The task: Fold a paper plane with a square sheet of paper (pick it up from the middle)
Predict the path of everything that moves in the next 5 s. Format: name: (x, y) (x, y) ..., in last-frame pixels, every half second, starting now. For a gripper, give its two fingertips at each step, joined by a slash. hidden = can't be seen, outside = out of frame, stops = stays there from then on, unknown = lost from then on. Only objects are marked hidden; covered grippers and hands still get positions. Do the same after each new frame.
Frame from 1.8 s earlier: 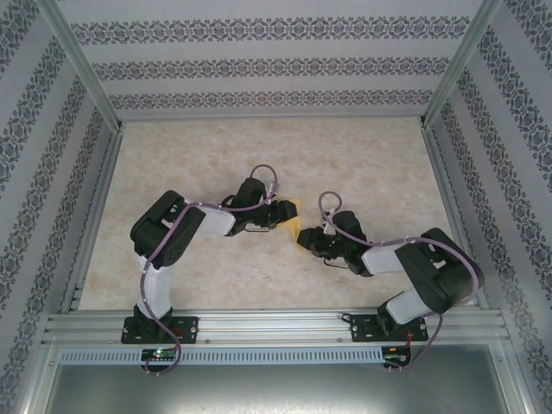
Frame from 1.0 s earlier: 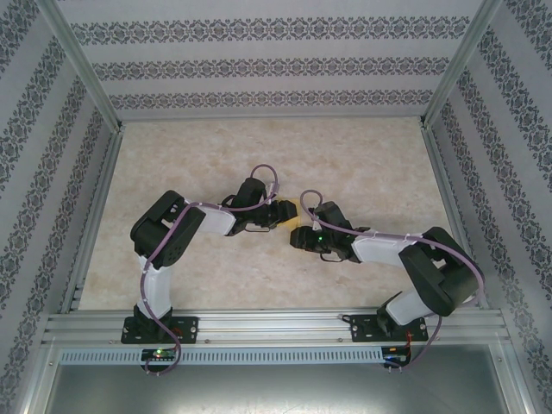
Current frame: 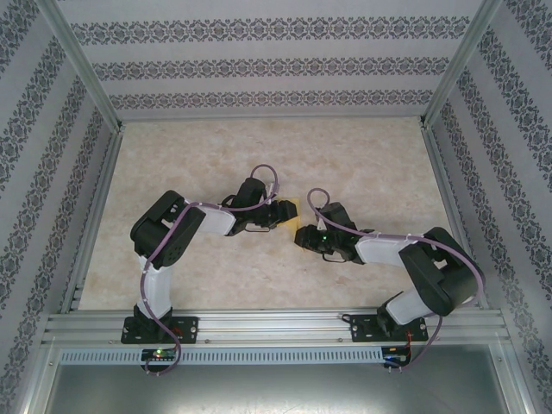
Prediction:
yellow paper sheet: (292, 218) (292, 217) (292, 218) (293, 218) (294, 216) (294, 215) (295, 213) (289, 215) (286, 216) (282, 218) (278, 221)
robot's left gripper: (290, 219)/(299, 215) (290, 219)/(299, 215) (290, 219)/(299, 215) (290, 219)/(299, 215) (290, 219)/(299, 215) (291, 220)/(297, 216) (289, 212)/(293, 208) (286, 213)/(287, 212) (284, 214)/(285, 213) (283, 214)/(285, 213) (270, 214)/(281, 205)
robot's right gripper: (296, 239)/(303, 242) (295, 233)/(302, 236) (295, 236)/(296, 236) (300, 238)/(300, 238) (299, 230)/(305, 233) (296, 236)/(307, 234) (298, 235)/(309, 231) (284, 242)/(297, 232) (285, 241)/(292, 234) (289, 235)/(289, 235) (284, 239)/(284, 239)

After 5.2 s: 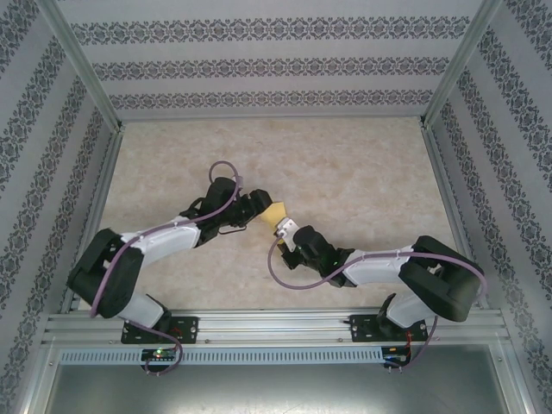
yellow paper sheet: (276, 222) (279, 228) (285, 229) (287, 229) (289, 229) (290, 227) stops
robot's left gripper: (257, 212)/(271, 202) (248, 216)/(260, 209) (268, 220)/(279, 215) (280, 222)/(290, 217) (286, 219)/(296, 214) stops
robot's right gripper: (281, 241)/(281, 241) (288, 241)/(288, 241) (290, 240)/(290, 240) (292, 238)/(292, 238) (293, 239)/(293, 239) (294, 238)/(294, 238) (297, 238)/(300, 241) (296, 238)/(307, 241) (293, 242)/(303, 245) (297, 243)/(304, 245) (298, 242)/(306, 244)

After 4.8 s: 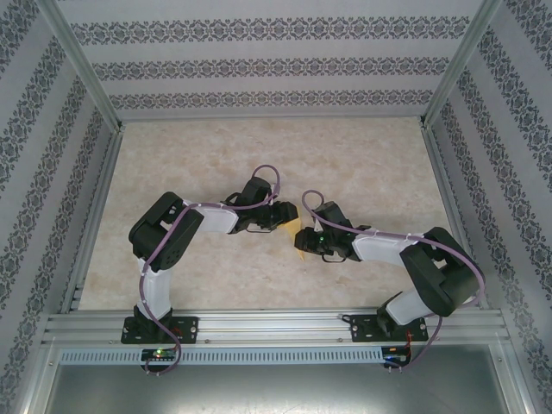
robot's right gripper: (298, 243)/(304, 245) (302, 229)/(304, 230) (294, 239)/(294, 239) (300, 241)/(300, 241) (300, 242)/(301, 243) (303, 238)/(312, 241) (299, 243)/(308, 244) (300, 244)/(308, 244) (302, 244)/(308, 245) stops

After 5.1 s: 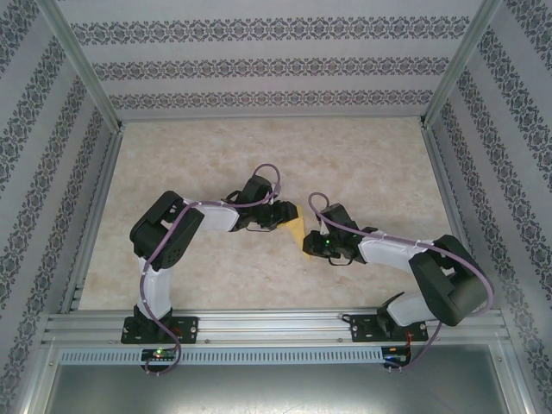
robot's left gripper: (289, 222)/(298, 218) (289, 222)/(298, 218) (289, 222)/(298, 218) (289, 222)/(298, 218) (289, 222)/(298, 218) (297, 222)/(306, 217) (304, 221)/(313, 217) stops

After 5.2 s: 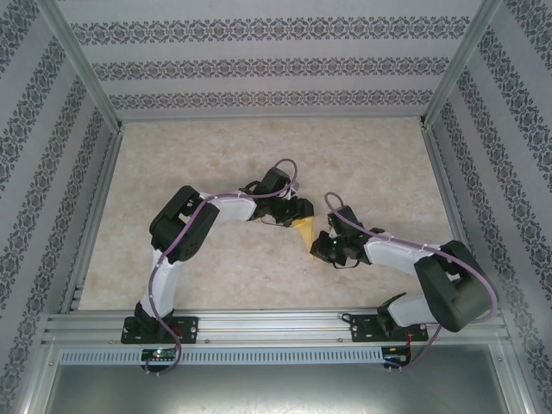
robot's left gripper: (304, 222)/(313, 217) (304, 222)/(313, 217) (304, 222)/(313, 217) (304, 222)/(313, 217) (304, 222)/(313, 217) (304, 222)/(313, 217) (304, 222)/(313, 218) (303, 221)/(313, 217) (287, 208)/(298, 204) (295, 214)/(302, 212) (304, 226)/(312, 225)
robot's right gripper: (313, 254)/(314, 254) (314, 254)/(316, 255) (303, 247)/(303, 247) (308, 252)/(308, 252) (308, 253)/(308, 253) (312, 264)/(313, 264) (314, 268)/(314, 268) (317, 271)/(317, 271) (315, 270)/(316, 271) (307, 267)/(308, 267) (307, 266)/(308, 267)

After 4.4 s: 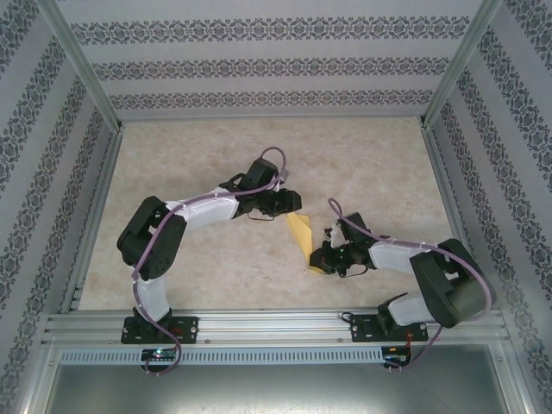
robot's left gripper: (293, 209)/(301, 207) (302, 224)/(310, 222) (302, 230)/(311, 228) (303, 226)/(312, 224) stops
robot's right gripper: (308, 267)/(308, 267) (307, 266)/(308, 267) (308, 266)/(308, 267) (309, 258)/(311, 259) (299, 248)/(300, 249) (300, 250)/(302, 251) (305, 257)/(308, 259) (315, 269)/(318, 271) (301, 249)/(303, 250) (303, 262)/(306, 264) (312, 272)/(315, 274)

